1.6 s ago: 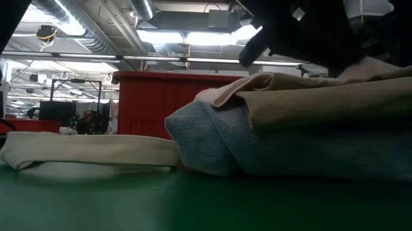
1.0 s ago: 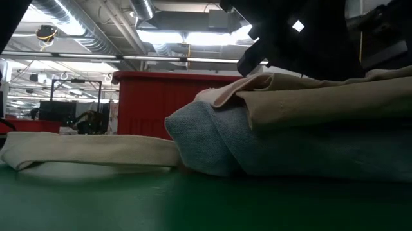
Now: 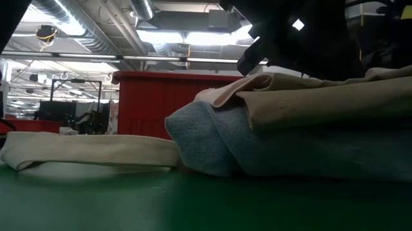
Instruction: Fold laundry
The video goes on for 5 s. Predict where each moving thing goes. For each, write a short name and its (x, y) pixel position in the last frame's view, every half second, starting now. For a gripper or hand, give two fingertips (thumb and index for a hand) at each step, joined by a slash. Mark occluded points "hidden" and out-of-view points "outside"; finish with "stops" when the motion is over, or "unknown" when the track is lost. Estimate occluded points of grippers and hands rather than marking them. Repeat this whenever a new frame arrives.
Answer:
pale pink garment: (312, 89) (312, 89) (312, 89) (312, 89) (312, 89) (312, 89) (312, 89) (312, 89) (316, 85) (330, 70) (329, 65)
robot's left gripper: (350, 80)/(361, 75) (350, 80)/(361, 75) (350, 80)/(361, 75) (350, 80)/(361, 75) (351, 80)/(362, 75) (351, 80)/(362, 75) (351, 80)/(362, 75) (351, 80)/(362, 75) (351, 76)/(360, 72) (322, 52)/(329, 47) (293, 45)/(298, 40)
robot's right gripper: outside outside outside outside outside outside outside outside outside outside (335, 15)/(335, 16)

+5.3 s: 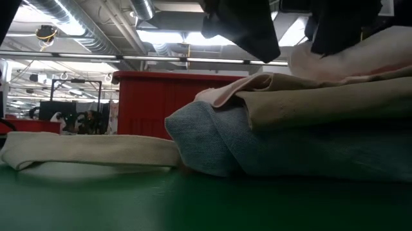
pale pink garment: (325, 69) (321, 73) (318, 77) stops
white paper tag: hidden hidden hidden hidden (402, 136) (400, 148) (400, 148) (399, 149) (400, 148) (386, 137) (350, 114)
robot's left gripper: (271, 59)/(276, 56) (269, 61)/(273, 58) (269, 61)/(273, 58) (268, 62)/(272, 59) (265, 72)/(272, 68) (260, 79)/(270, 72) (261, 90)/(276, 81) (261, 93)/(272, 87) (261, 92)/(272, 84) (258, 96)/(268, 89) (263, 89)/(264, 88)
robot's right gripper: (318, 40)/(317, 41) (301, 50)/(300, 52) (289, 51)/(286, 72) (323, 29)/(313, 50) (347, 29)/(327, 47) (338, 59)/(318, 69) (327, 68)/(309, 74) (326, 69)/(307, 79) (328, 81)/(307, 91) (331, 94)/(309, 103) (335, 101)/(327, 104)

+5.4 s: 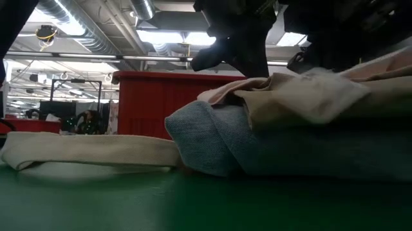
pale pink garment: (317, 80) (317, 80) (317, 81) (317, 81) (317, 81) (317, 81) (313, 85) (309, 89) stops
white paper tag: (321, 96) (338, 86) (345, 80) (346, 77) stops
robot's left gripper: (266, 85)/(266, 85) (264, 89)/(264, 89) (257, 94)/(265, 91) (256, 96)/(263, 93) (257, 97)/(262, 94) (274, 69)/(275, 67) (332, 48)/(334, 45) (332, 104)/(334, 103) (282, 57)/(283, 55) (201, 68)/(203, 67) (190, 89)/(203, 85)
robot's right gripper: (329, 83)/(327, 84) (322, 87)/(321, 88) (319, 93)/(308, 96) (336, 99)/(322, 102) (354, 105)/(338, 106) (345, 57)/(330, 67) (362, 42)/(335, 57) (382, 92)/(353, 97) (373, 47)/(344, 59) (368, 32)/(340, 47) (368, 32)/(340, 47)

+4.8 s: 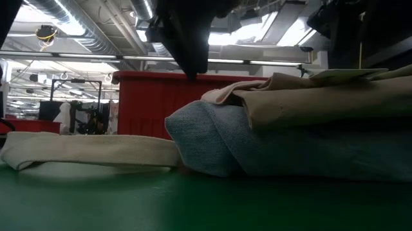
pale pink garment: (309, 89) (309, 89) (309, 89) (308, 88) (306, 86) (313, 63) (344, 65) (348, 72) stops
white paper tag: (348, 74) (348, 74) (348, 74) (348, 74) (348, 74) (348, 74) (345, 73) (383, 68) (399, 64) stops
robot's left gripper: (194, 77)/(202, 72) (194, 93)/(207, 89) (195, 111)/(209, 110) (203, 109)/(208, 108) (206, 93)/(206, 93) (298, 20)/(298, 20) (351, 33)/(351, 33) (344, 54)/(344, 54) (339, 94)/(341, 93) (337, 73)/(350, 65) (348, 34)/(359, 22)
robot's right gripper: (368, 32)/(340, 47) (369, 32)/(340, 47) (369, 32)/(340, 47) (369, 32)/(340, 47) (370, 33)/(341, 48) (377, 16)/(348, 33) (390, 18)/(359, 35) (394, 22)/(363, 38) (390, 18)/(359, 35) (387, 15)/(357, 32) (364, 24)/(339, 38)

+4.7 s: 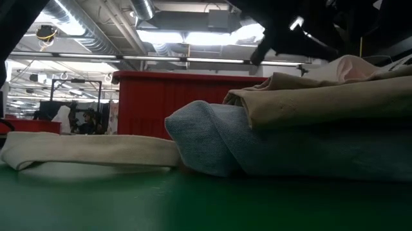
pale pink garment: (351, 74) (351, 74) (350, 77) (348, 81) stops
robot's left gripper: (334, 56)/(345, 48) (348, 32)/(359, 21) (351, 95)/(359, 92) (352, 74)/(355, 73) (330, 78)/(331, 77) (315, 89)/(316, 88) (315, 85)/(316, 84) outside outside (200, 1)/(201, 0) (208, 11)/(208, 11)
robot's right gripper: (387, 14)/(357, 32) (373, 26)/(343, 43) (389, 93)/(361, 101) (395, 53)/(362, 68) (338, 58)/(322, 62) (318, 60)/(308, 61) (328, 101)/(317, 97) (299, 10)/(290, 15) outside (230, 32)/(236, 35) (224, 84)/(231, 86)

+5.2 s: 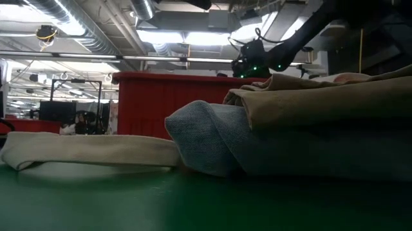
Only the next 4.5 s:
pale pink garment: (348, 82) (350, 89) (352, 96) (354, 103) (360, 94) (364, 88) hidden hidden hidden (362, 96)
folded khaki trousers: (325, 101) (325, 106) (325, 111) (325, 116) (325, 110) (325, 105) (325, 110) (325, 118) (325, 120) (325, 115)
human hand: outside outside outside (299, 73)/(336, 82) (313, 59)/(338, 64) (318, 31)/(335, 37) (308, 36)/(334, 49) (291, 63)/(335, 86) (295, 74)/(335, 95) (303, 60)/(335, 70)
robot's right gripper: (221, 90)/(228, 92) (213, 90)/(220, 91) (222, 114)/(229, 115) (220, 122)/(227, 124) (224, 123)/(224, 123) (223, 102)/(223, 102) (228, 101)/(229, 101) (223, 118)/(229, 121) (221, 121)/(228, 124) (224, 123)/(225, 123)

